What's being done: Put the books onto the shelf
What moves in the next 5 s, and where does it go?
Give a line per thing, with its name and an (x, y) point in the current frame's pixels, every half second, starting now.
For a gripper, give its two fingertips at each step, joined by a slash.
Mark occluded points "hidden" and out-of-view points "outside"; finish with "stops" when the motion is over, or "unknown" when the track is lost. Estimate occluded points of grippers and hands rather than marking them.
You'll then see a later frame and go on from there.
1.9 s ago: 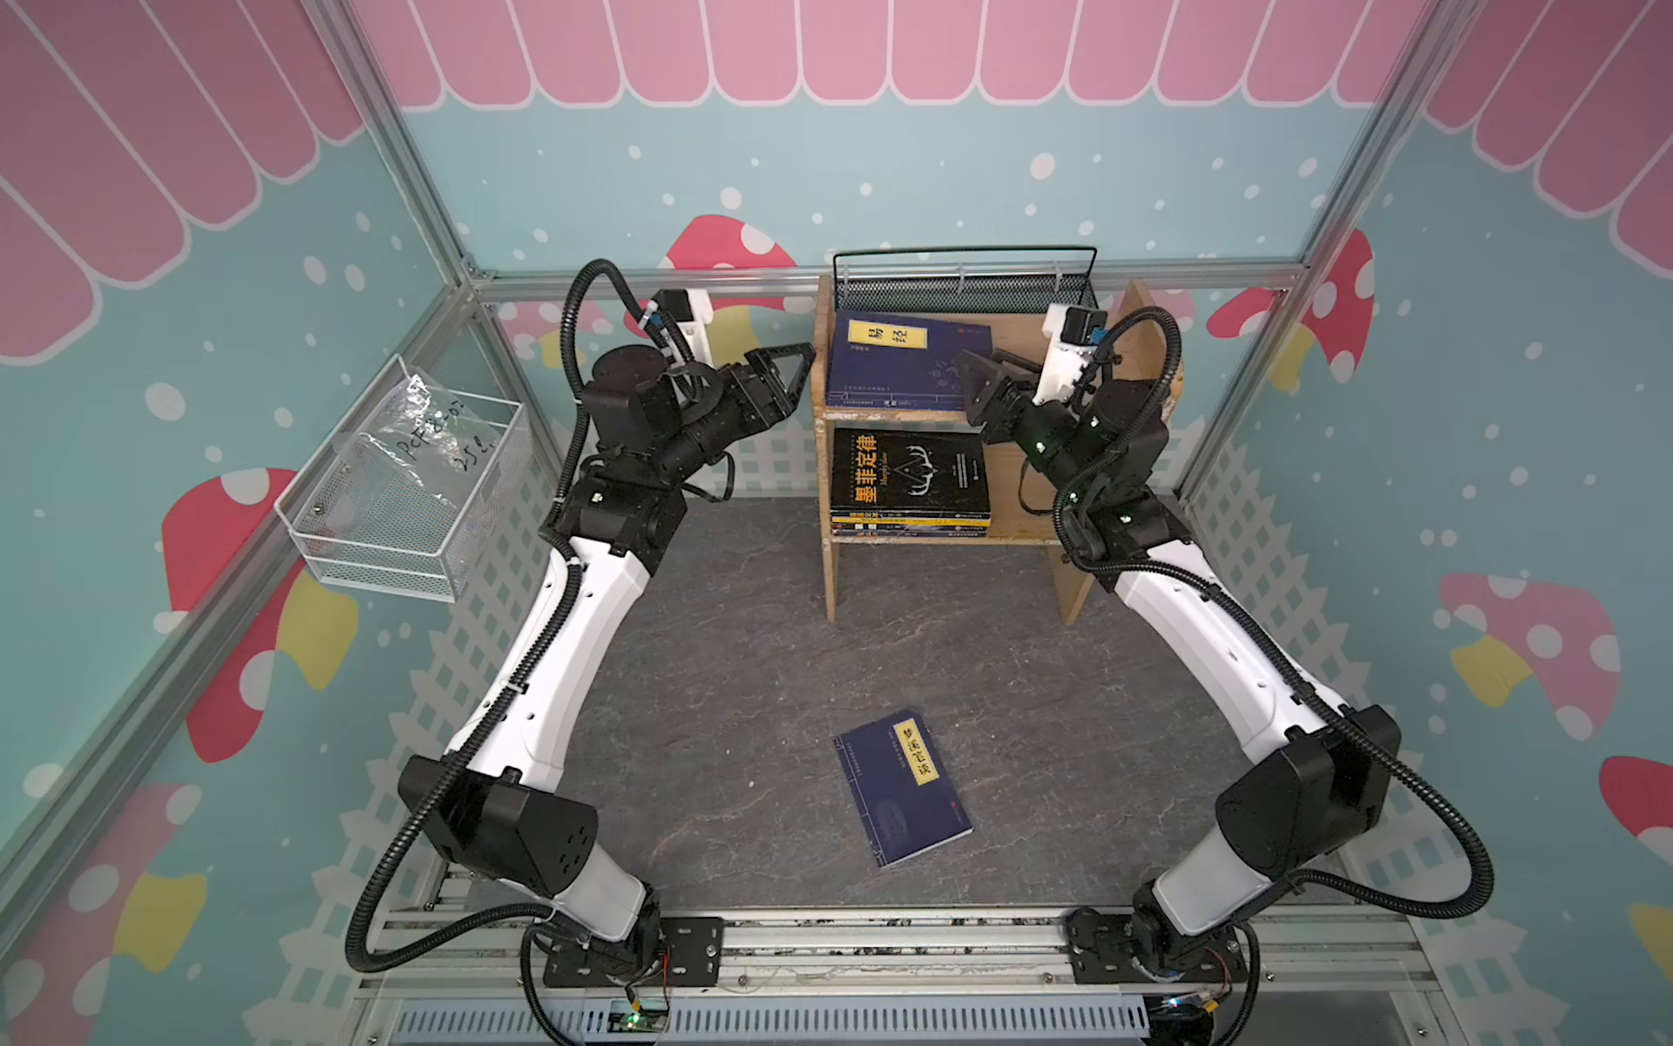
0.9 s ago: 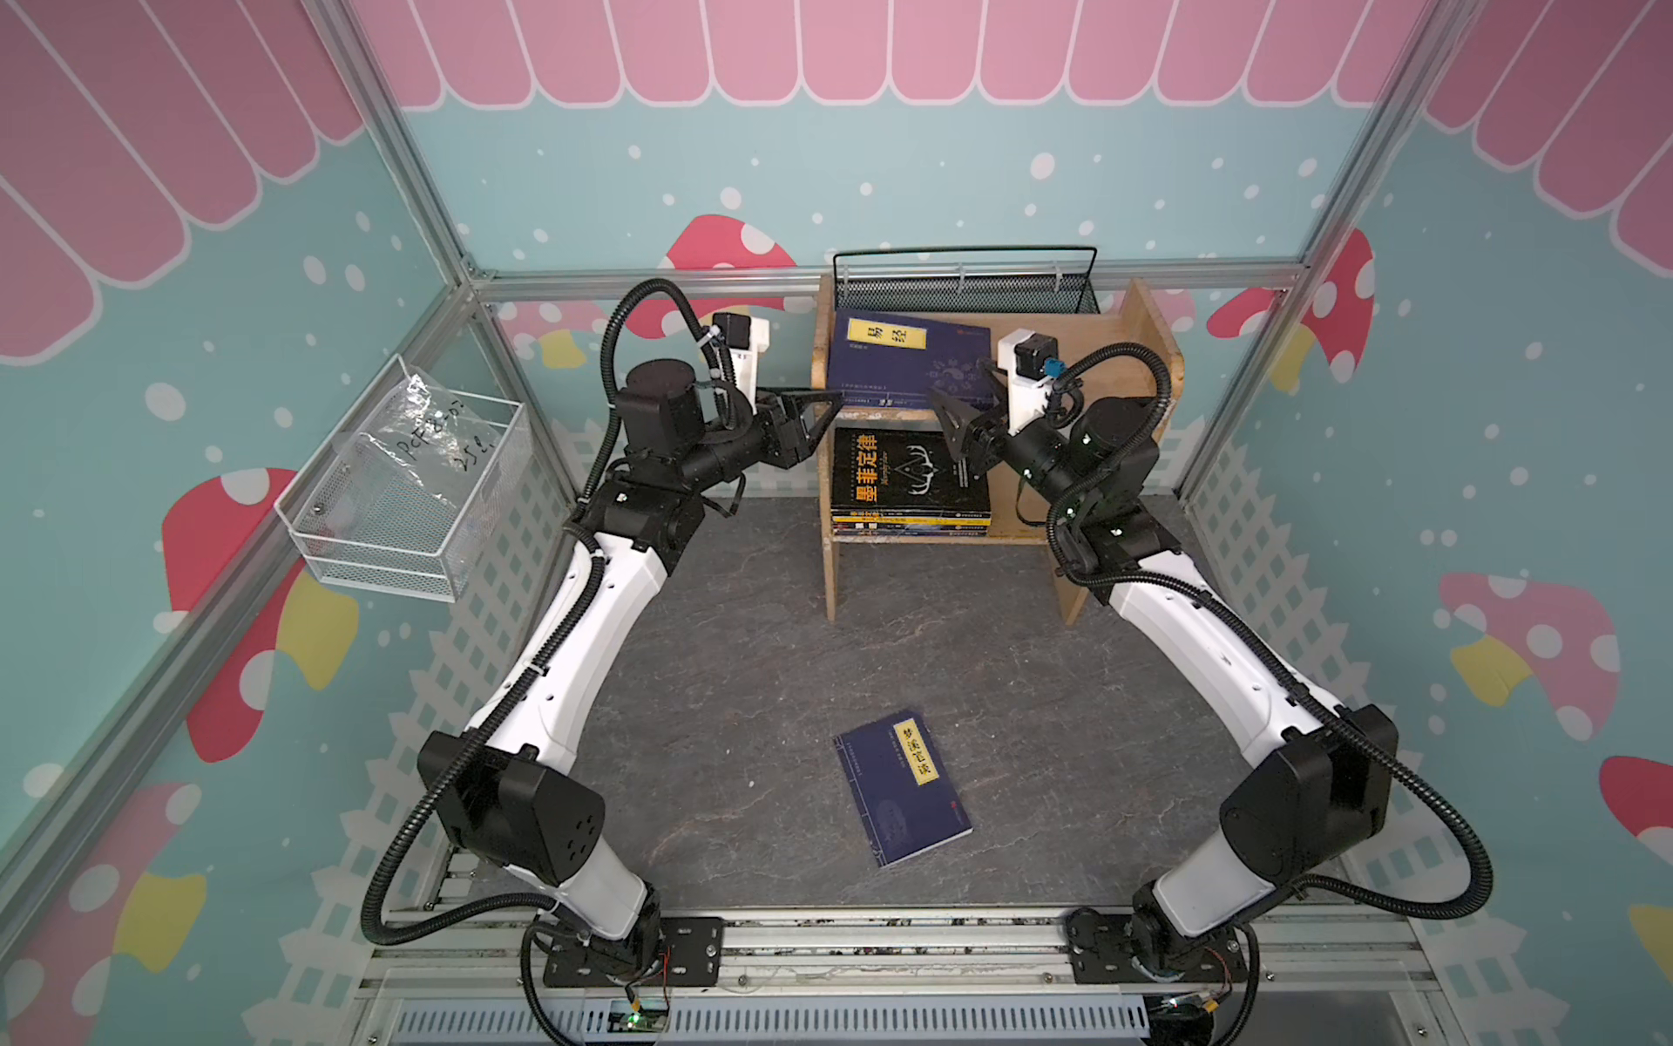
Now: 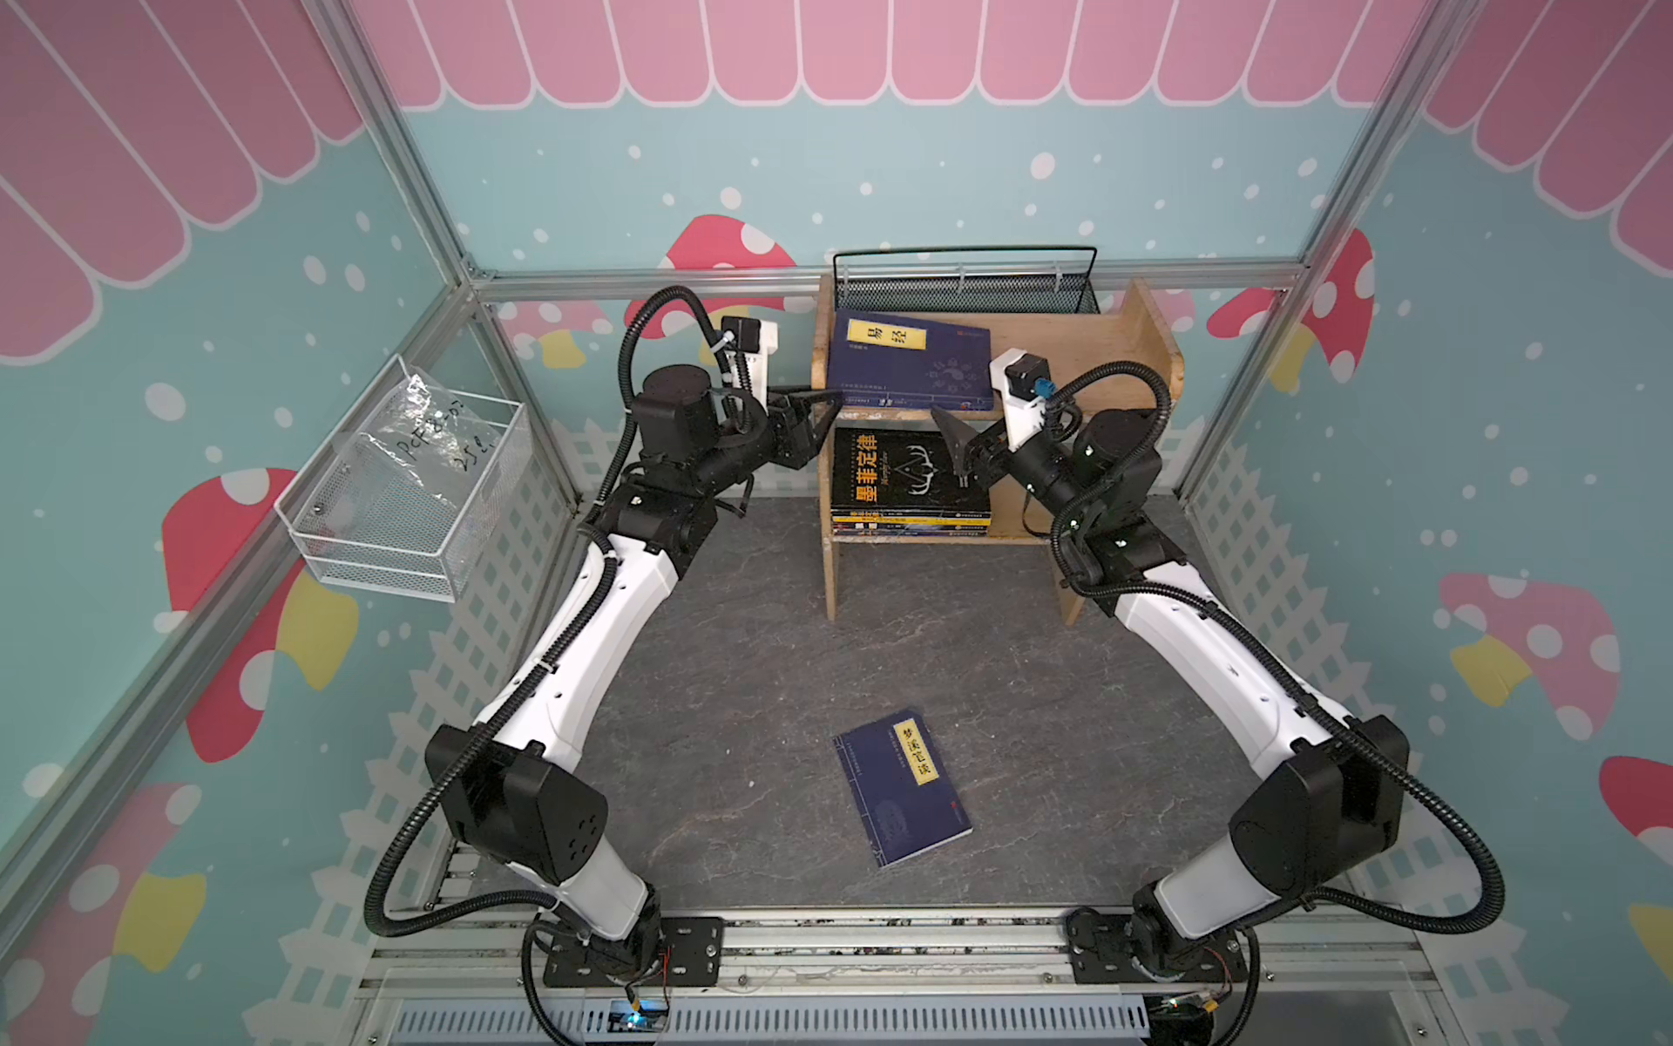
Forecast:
blue book with long yellow label: (902, 787) (902, 787) (902, 787) (902, 787) (902, 787) (902, 787) (902, 787) (902, 787) (911, 778) (924, 752) (933, 709)
robot's left gripper: (814, 392)/(841, 398) (814, 392)/(836, 397) (814, 394)/(837, 399) (814, 394)/(838, 399) (811, 395)/(842, 401) (766, 473)/(821, 477) (799, 720)/(852, 701) (827, 787)/(877, 758) (867, 762)/(907, 733) (870, 755)/(908, 727) (844, 698)/(890, 684)
robot's right gripper: (933, 407)/(980, 377) (935, 397)/(975, 372) (943, 414)/(990, 388) (945, 403)/(987, 382) (942, 400)/(986, 378) (985, 456)/(1037, 443) (959, 694)/(994, 694) (930, 761)/(955, 760) (917, 767)/(933, 767) (918, 755)/(919, 755) (924, 695)/(924, 695)

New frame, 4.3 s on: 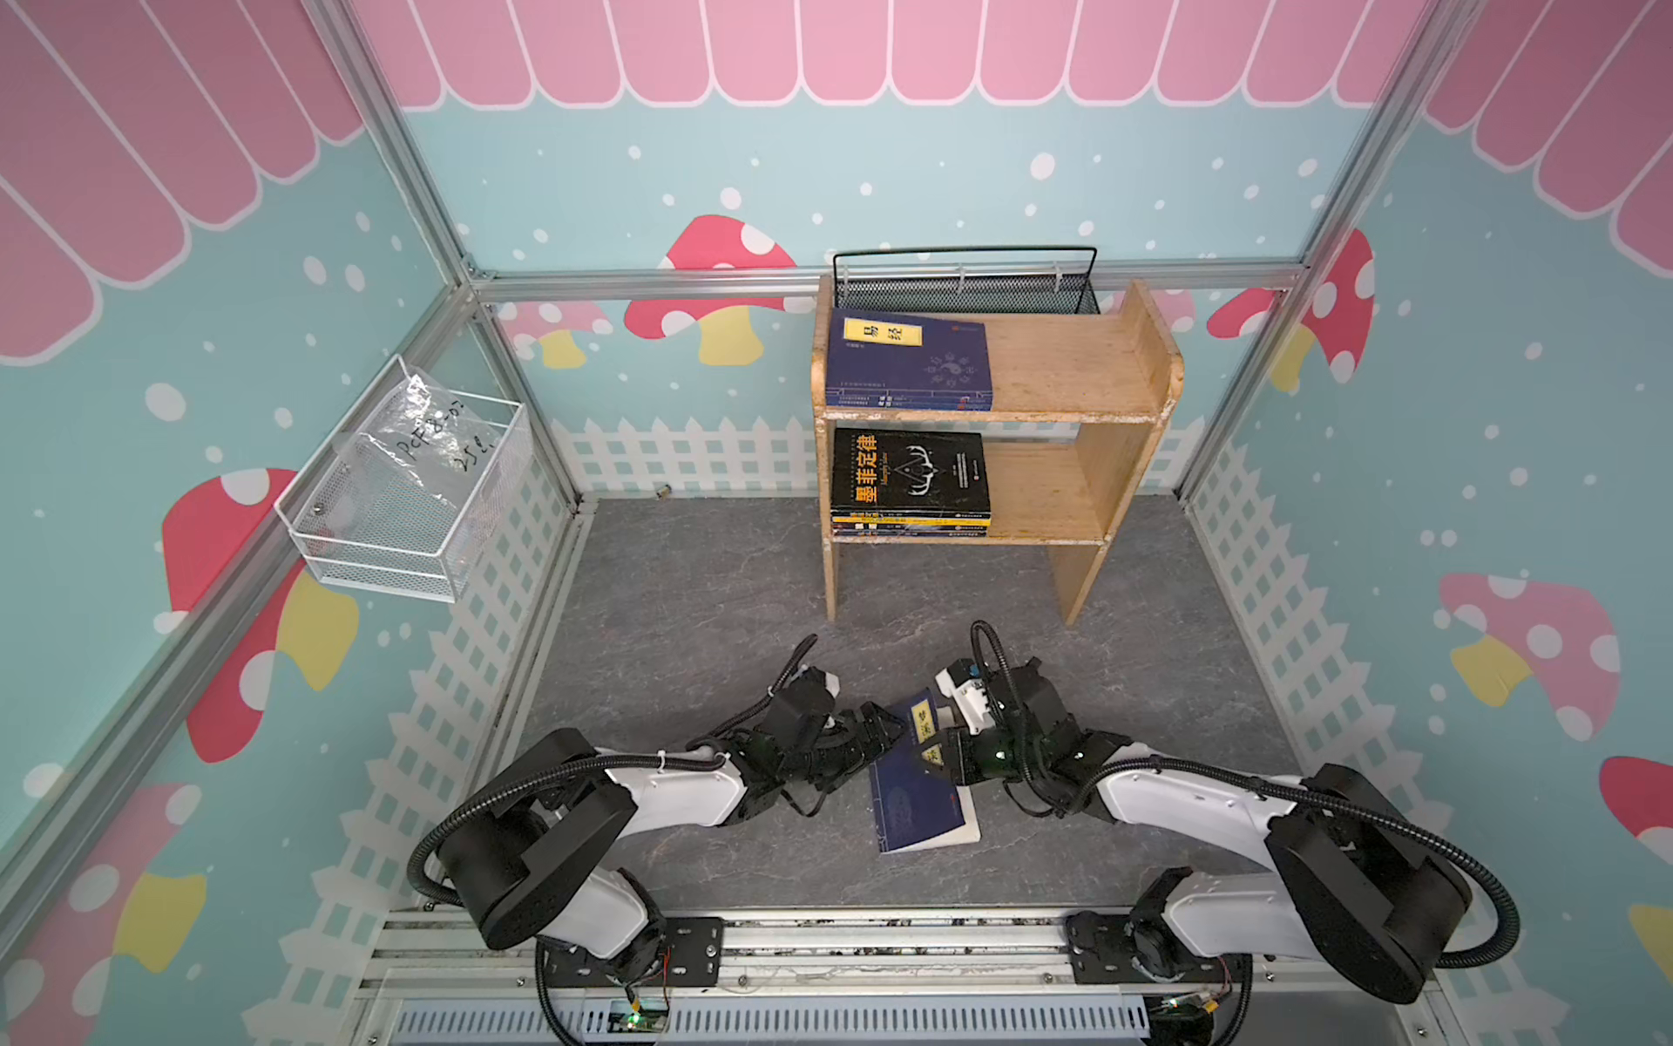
blue book with long yellow label: (920, 769) (929, 726) (936, 668) (944, 645) (948, 640) (953, 634) (946, 625) (912, 574) (873, 452) (886, 434) (899, 417)
robot's left gripper: (870, 757)/(908, 729) (858, 731)/(900, 707) (853, 690)/(896, 690) (894, 654)/(923, 669) (910, 650)/(935, 666) (932, 640)/(939, 647) (926, 638)/(927, 640) (896, 601)/(898, 602) (848, 475)/(851, 477) (862, 445)/(864, 446) (879, 440)/(881, 441)
robot's right gripper: (911, 756)/(921, 756) (923, 746)/(923, 746) (941, 633)/(941, 633) (938, 637)/(938, 637) (946, 636)/(946, 636) (965, 624)/(965, 624) (968, 614)/(969, 613) (972, 601)/(1006, 589) (957, 592)/(967, 559) (930, 567)/(924, 532) (937, 516)/(926, 488)

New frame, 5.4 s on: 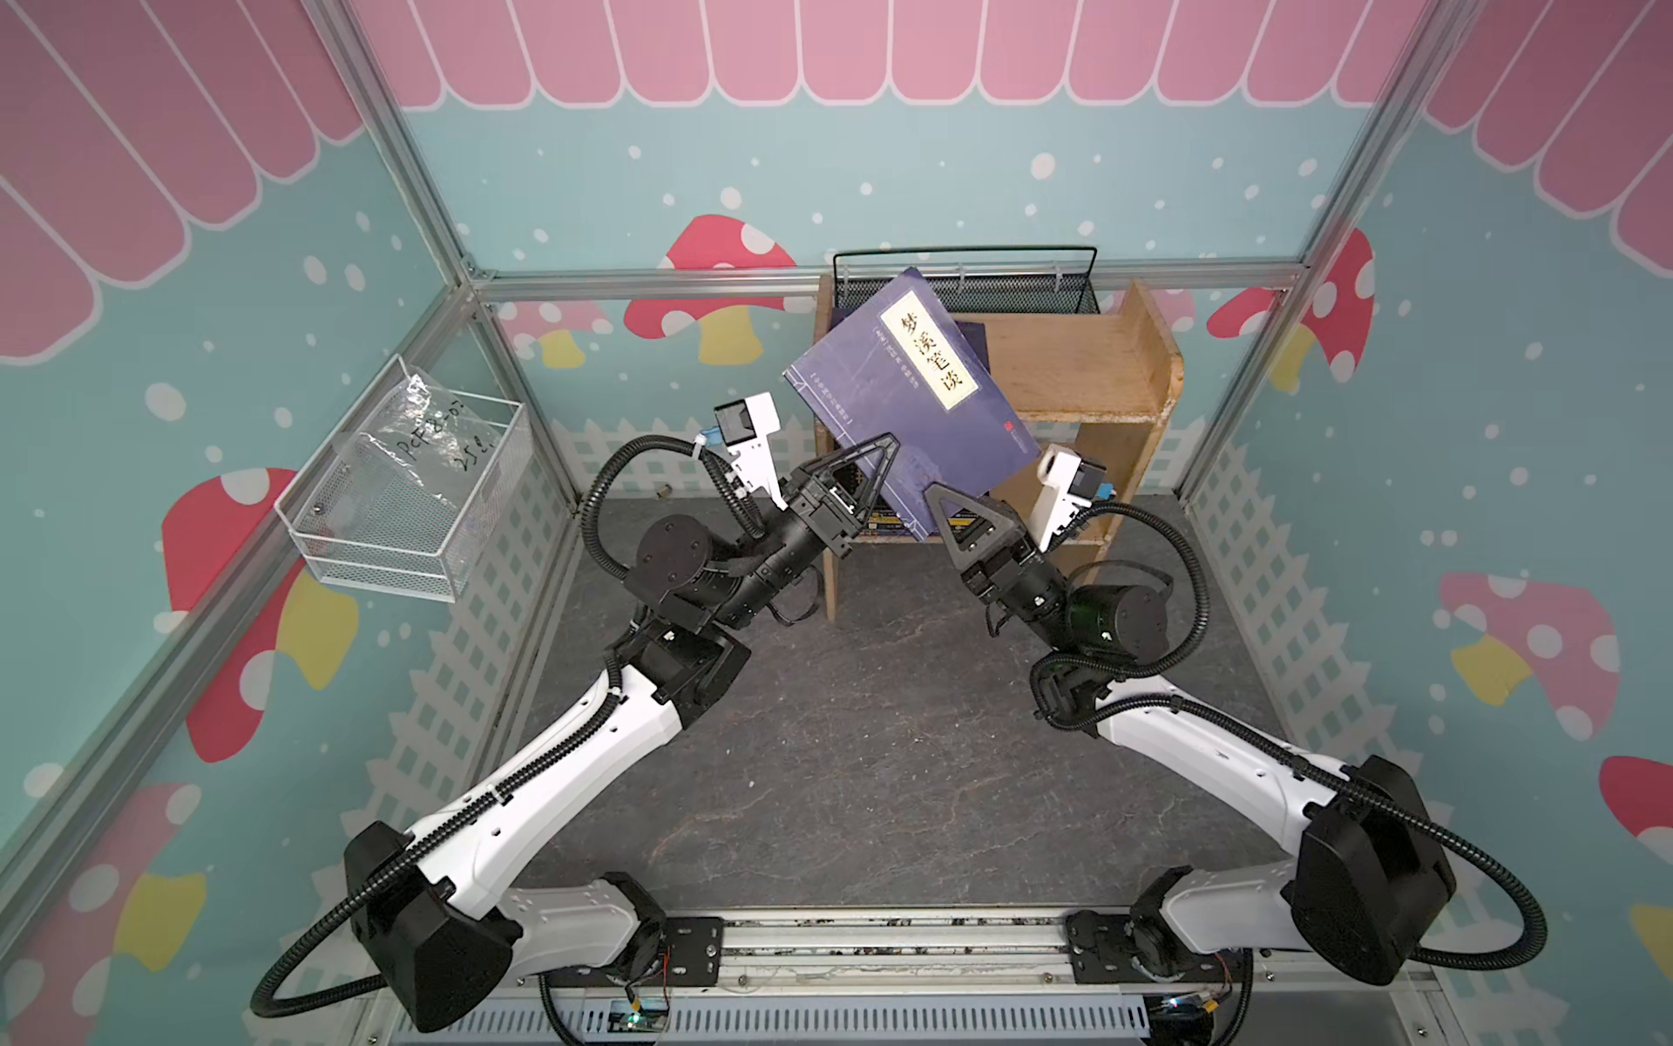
blue book with long yellow label: (910, 403) (940, 394) (959, 413) (957, 408) (917, 277) (913, 298) (911, 313) (916, 319) (920, 324) (918, 340) (915, 343)
robot's left gripper: (892, 440)/(894, 441) (876, 434)/(904, 444) (863, 425)/(888, 446) (873, 430)/(875, 431) (862, 313)/(864, 312) (878, 319)/(880, 317) (864, 330)/(865, 328) (876, 338)/(878, 336) (877, 349)/(879, 346) (862, 357)/(881, 326) (827, 360)/(859, 321)
robot's right gripper: (932, 487)/(930, 485) (965, 460)/(964, 459) (996, 490)/(995, 489) (1002, 481)/(1000, 478) (1057, 415)/(1092, 395) (1015, 376)/(1060, 365) (996, 356)/(1032, 347) (980, 357)/(1012, 349) (969, 362)/(995, 356) stops

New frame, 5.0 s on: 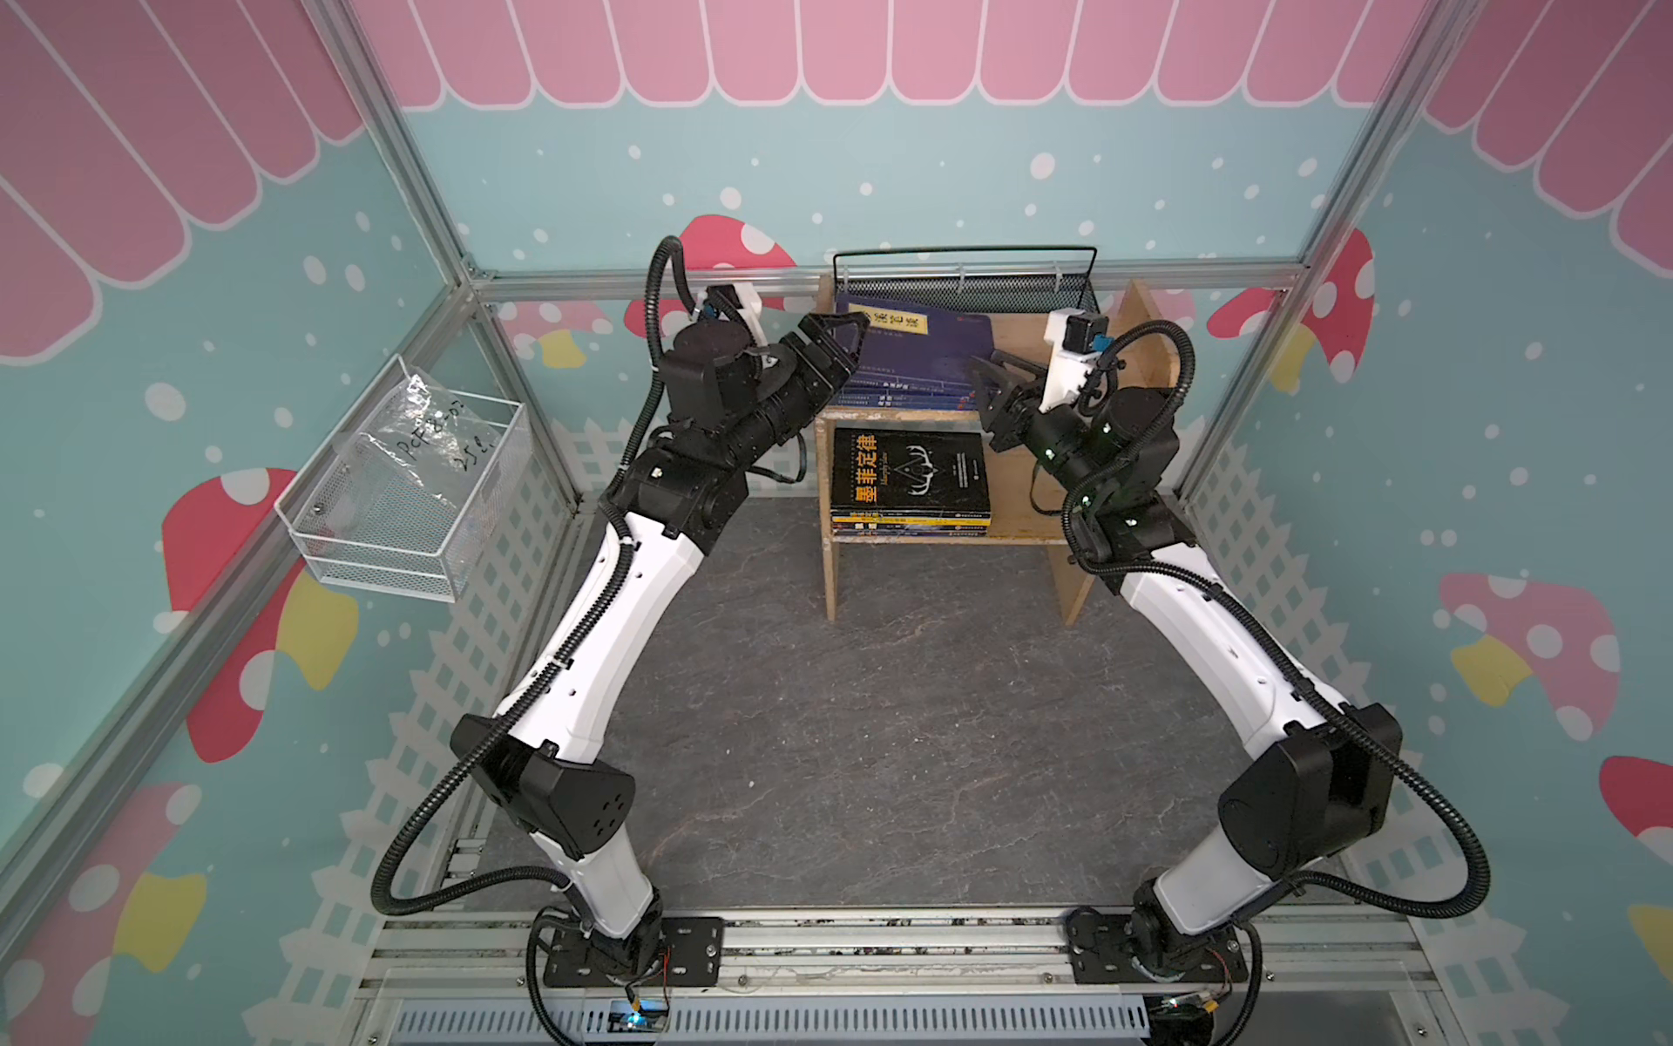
robot's left gripper: (827, 360)/(859, 321) (780, 357)/(823, 340) (808, 393)/(845, 399) (810, 385)/(838, 390) (811, 403)/(848, 411) (813, 397)/(842, 403) stops
robot's right gripper: (971, 359)/(990, 356) (967, 361)/(988, 357) (953, 379)/(987, 363) (953, 381)/(982, 366) (953, 382)/(982, 367) (953, 383)/(982, 368) (955, 382)/(982, 368) (949, 384)/(981, 365) (972, 388)/(1016, 365) (967, 402)/(1008, 381) (978, 399)/(1013, 381)

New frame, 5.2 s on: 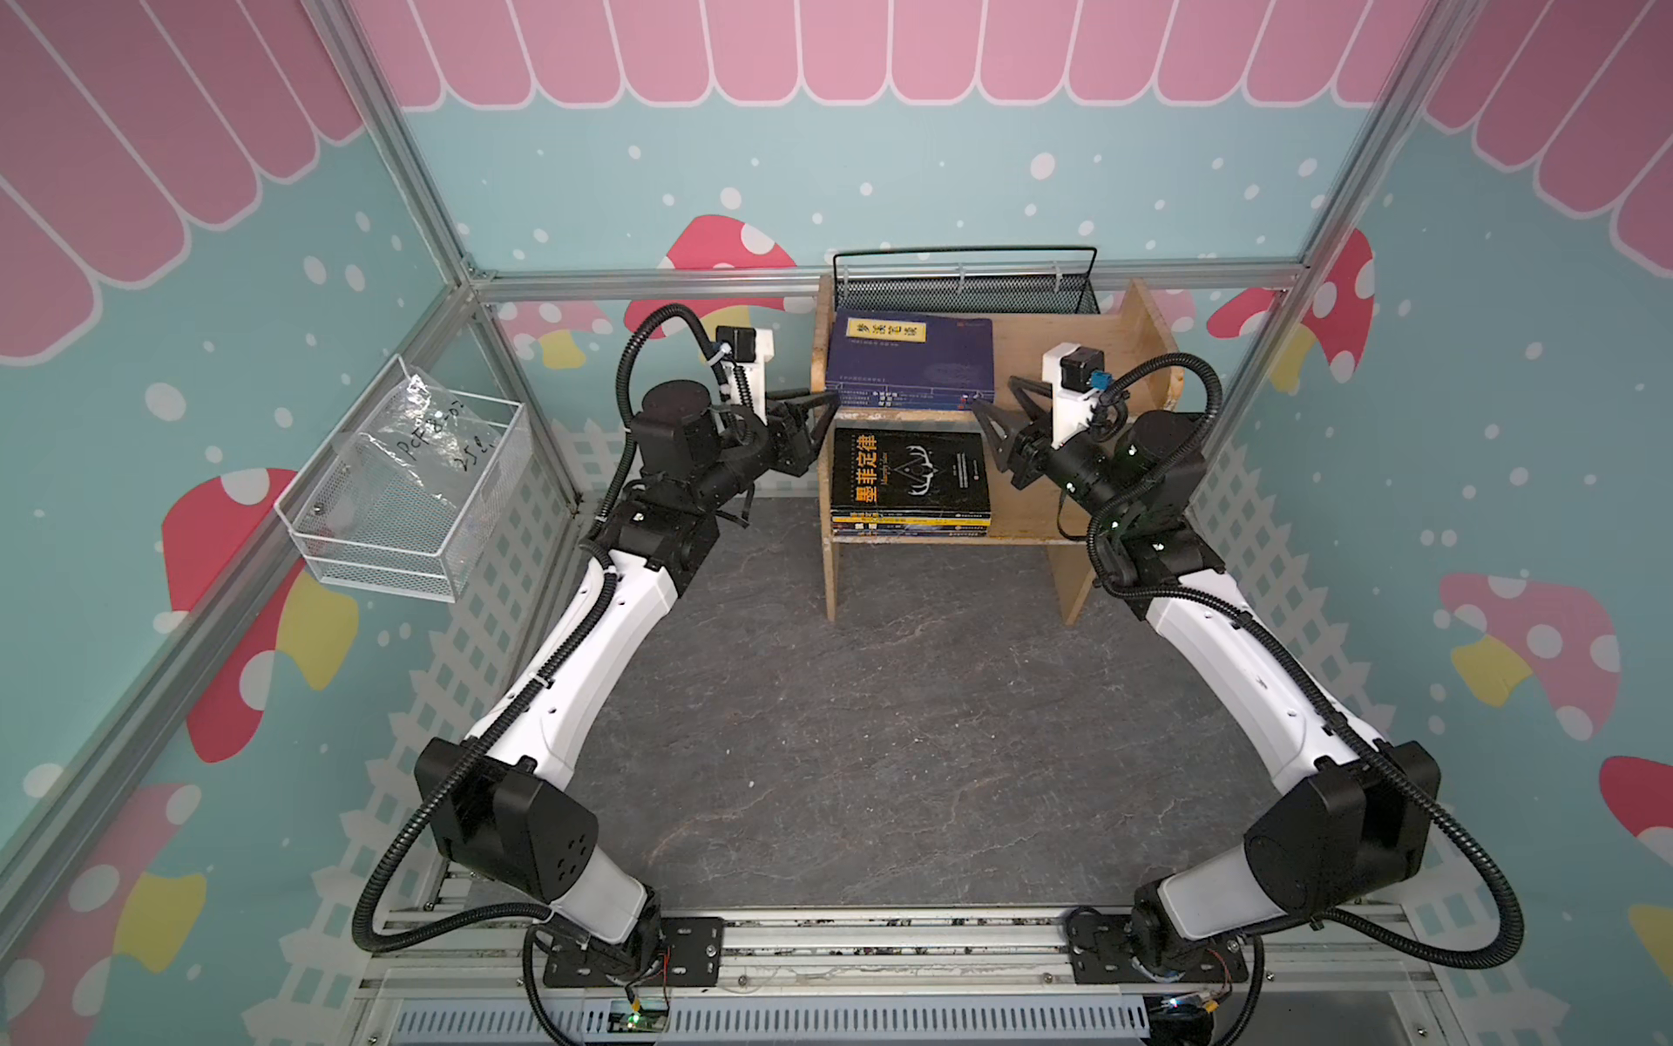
robot's left gripper: (810, 393)/(835, 399) (808, 393)/(833, 399) (807, 396)/(833, 401) (756, 424)/(816, 435) (655, 549)/(729, 542) (611, 631)/(680, 614) (617, 644)/(682, 627) (620, 638)/(684, 621) stops
robot's right gripper: (976, 400)/(1007, 384) (971, 399)/(992, 387) (973, 396)/(990, 386) (974, 425)/(1023, 399) (1051, 538)/(1124, 529) (1094, 601)/(1167, 617) (1111, 609)/(1179, 629) (1105, 610)/(1176, 623) (1092, 629)/(1160, 638) stops

